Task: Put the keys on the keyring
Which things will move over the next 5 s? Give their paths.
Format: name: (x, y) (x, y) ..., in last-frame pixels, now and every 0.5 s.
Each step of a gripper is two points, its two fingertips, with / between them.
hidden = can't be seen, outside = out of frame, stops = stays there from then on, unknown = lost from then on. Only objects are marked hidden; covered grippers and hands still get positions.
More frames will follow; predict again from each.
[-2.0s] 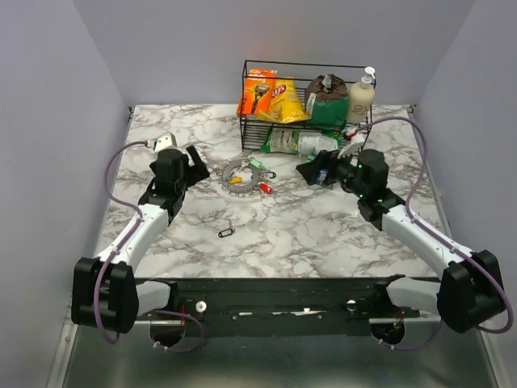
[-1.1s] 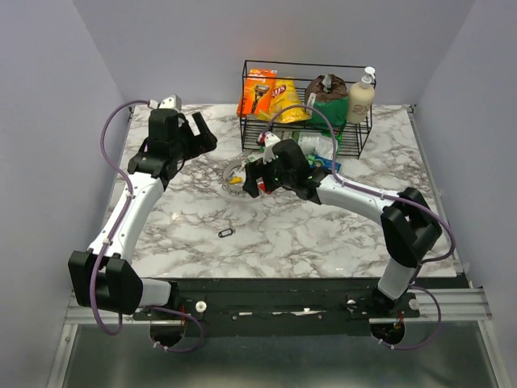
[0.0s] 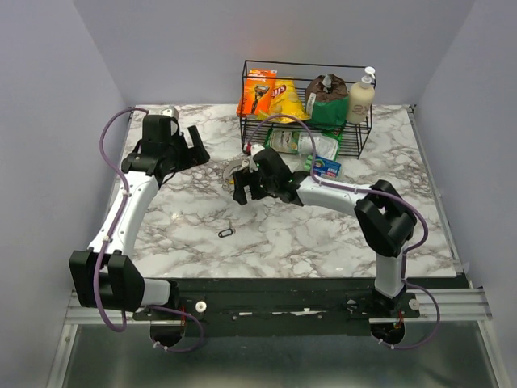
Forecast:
robot's left gripper: (184, 163)/(208, 156) (194, 179)/(216, 170) (208, 181)/(226, 170) (223, 178)/(241, 170) (236, 181)/(253, 174) (235, 180)/(248, 174) (238, 183)/(247, 179) (242, 178)/(247, 176) (242, 183)/(246, 181) stops
robot's right gripper: (235, 196)/(255, 188) (247, 197)/(265, 193) (244, 196)/(260, 193) (243, 198)/(259, 196) (243, 196)/(256, 195) (244, 193)/(255, 192) (245, 193)/(255, 192) (247, 190)/(254, 190) (249, 190)/(254, 190) (247, 192)/(251, 192) (248, 191)/(249, 191)

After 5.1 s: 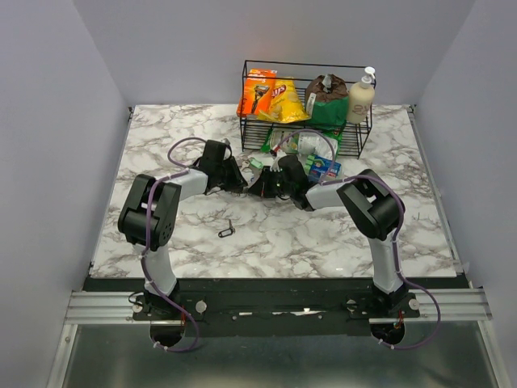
large metal keyring with coloured keys: (242, 177) (242, 178) (243, 181) (250, 189) (264, 204) (266, 204) (271, 209) (275, 203) (275, 199) (274, 202) (281, 203)
robot's left gripper: (243, 185)/(247, 184) (240, 180)/(244, 178) (234, 164)/(240, 163) (223, 153)/(236, 154) (219, 151)/(239, 153) (231, 155)/(250, 160) (238, 153)/(253, 164) (252, 159)/(262, 171) (267, 165)/(274, 176) (276, 173)/(279, 181) (280, 177)/(282, 183)
robot's right gripper: (248, 191)/(249, 191) (249, 191)/(249, 191) (253, 192)/(253, 192) (263, 190)/(263, 190) (268, 183)/(268, 183) (270, 185)/(270, 185) (273, 189)/(273, 189) (276, 186)/(276, 186) (283, 179)/(283, 179) stops

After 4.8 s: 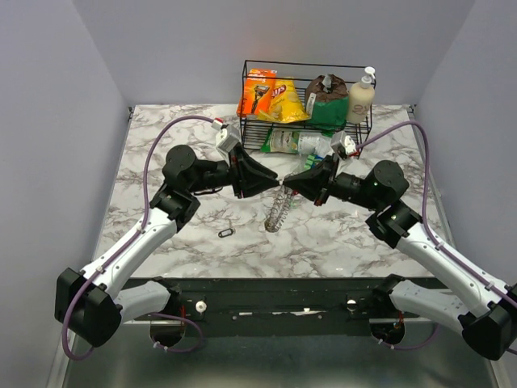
large metal keyring with coloured keys: (281, 203) (280, 203) (278, 202) (274, 196) (269, 202) (273, 210) (275, 212) (275, 213) (275, 215) (279, 212) (279, 212)
robot's left gripper: (278, 175)/(280, 181) (282, 181)/(283, 184) (283, 182)/(283, 182) (278, 178)/(278, 178) (271, 182)/(271, 182) (270, 191)/(270, 191) (275, 196)/(275, 196) (276, 197)/(276, 197) (277, 196)/(277, 196) (280, 193)/(280, 193) (277, 177)/(283, 199)
robot's right gripper: (284, 179)/(284, 179) (284, 181)/(284, 181) (285, 180)/(285, 180) (286, 187)/(298, 164) (286, 195)/(297, 167) (282, 212)/(283, 183) (277, 210)/(276, 190) (277, 202)/(276, 195) (277, 198)/(277, 198) (278, 193)/(278, 193) (280, 193)/(280, 193)

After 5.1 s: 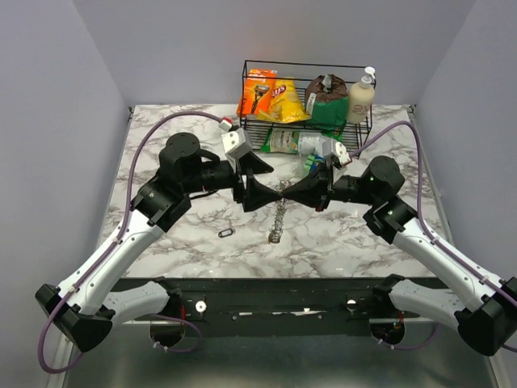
large metal keyring with coloured keys: (279, 212) (275, 206) (288, 216) (296, 209) (284, 209) (279, 213) (279, 211) (280, 214) (278, 210) (277, 209) (262, 202)
robot's left gripper: (275, 170)/(283, 195) (258, 141)/(277, 163) (253, 168)/(270, 184) (273, 160)/(287, 177) (270, 165)/(281, 183) (265, 165)/(275, 185) (272, 178)/(275, 195) (277, 186)/(279, 196) (280, 191)/(280, 191) (277, 185)/(277, 185) (262, 184)/(262, 184)
robot's right gripper: (281, 192)/(281, 192) (281, 185)/(281, 185) (292, 196)/(292, 196) (300, 193)/(300, 193) (288, 187)/(288, 187) (280, 191)/(280, 191) (280, 192)/(280, 192) (280, 192)/(280, 192) (281, 192)/(281, 192) (282, 186)/(283, 181) (288, 188)/(294, 160)

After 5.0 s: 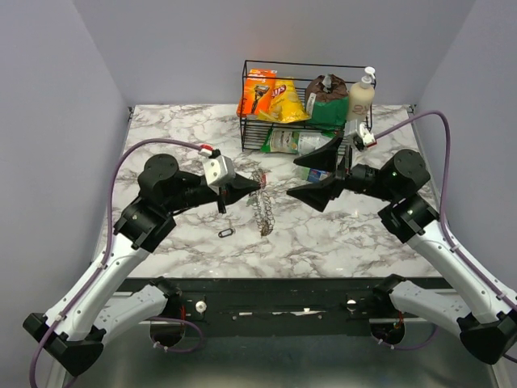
large metal keyring with coloured keys: (262, 202) (258, 204) (263, 210) (275, 207) (271, 213) (271, 216) (277, 210) (278, 213) (276, 213) (276, 213) (276, 208)
robot's left gripper: (262, 185)/(262, 185) (257, 189)/(257, 189) (261, 190)/(261, 190) (274, 191)/(274, 191) (275, 195)/(275, 195) (277, 194)/(277, 194) (276, 193)/(276, 193) (274, 192)/(274, 198) (275, 188)/(276, 198) (277, 187)/(278, 197) (279, 191)/(279, 191)
robot's right gripper: (288, 188)/(294, 160) (286, 191)/(292, 163) (284, 194)/(288, 167) (280, 197)/(282, 172) (279, 199)/(278, 180) (277, 193)/(277, 185) (277, 190)/(277, 190) stops

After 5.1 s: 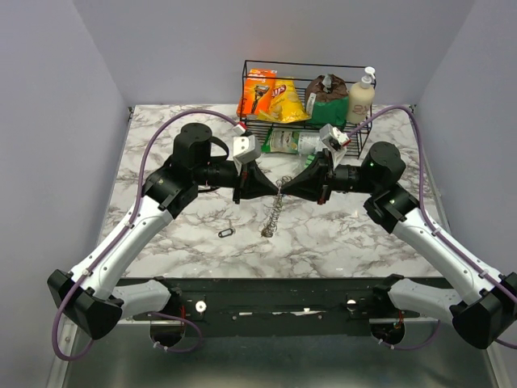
large metal keyring with coloured keys: (276, 207) (276, 206) (266, 200) (265, 189) (257, 180) (218, 172) (205, 179) (189, 182) (177, 178) stops
robot's left gripper: (279, 191)/(279, 191) (275, 188)/(275, 188) (263, 180)/(263, 180) (266, 174)/(266, 174) (252, 158)/(252, 158) (217, 161)/(217, 161) (203, 173)/(203, 173) (178, 166)/(178, 166) (167, 165)/(167, 165) stops
robot's right gripper: (280, 189)/(280, 189) (286, 192)/(292, 166) (290, 186)/(298, 160) (286, 187)/(295, 163) (278, 192)/(287, 171) (267, 202)/(276, 187) (247, 219)/(260, 204) (230, 237)/(247, 223) (225, 234)/(240, 225) (224, 234)/(234, 228) (228, 233)/(232, 231)

